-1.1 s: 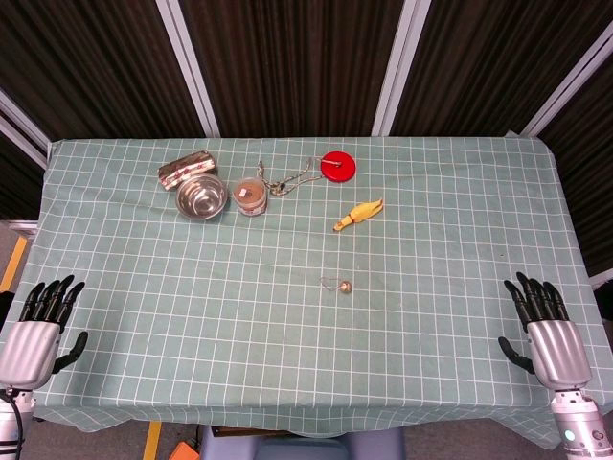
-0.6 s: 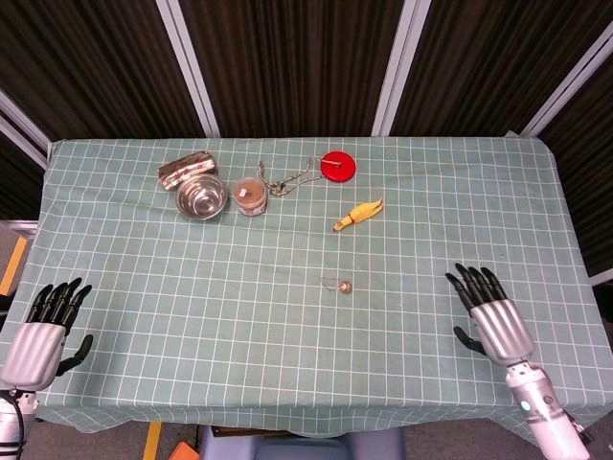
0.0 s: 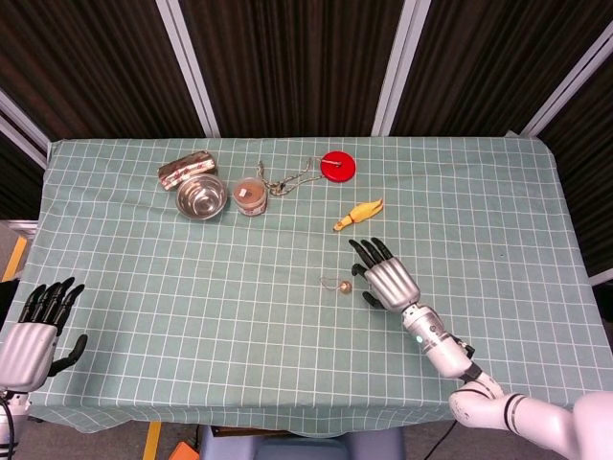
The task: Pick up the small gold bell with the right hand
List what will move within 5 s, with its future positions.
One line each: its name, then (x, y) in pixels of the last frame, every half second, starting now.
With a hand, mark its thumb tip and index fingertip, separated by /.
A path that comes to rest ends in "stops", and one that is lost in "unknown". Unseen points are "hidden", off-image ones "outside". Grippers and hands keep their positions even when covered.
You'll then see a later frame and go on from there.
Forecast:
small gold bell: (345, 287) (345, 287) (345, 287) (344, 288) (350, 288) (351, 290) (346, 292) (349, 297) (352, 308) (355, 314) (355, 313)
right hand: (364, 293)/(353, 274) (351, 290)/(347, 282) (347, 288)/(345, 283) (347, 287)/(345, 283) (352, 288)/(350, 284) (353, 290)/(352, 286) (350, 292)/(348, 288) (352, 297)/(351, 292) (354, 307)/(352, 302) (364, 310)/(355, 292) (374, 306)/(354, 269)

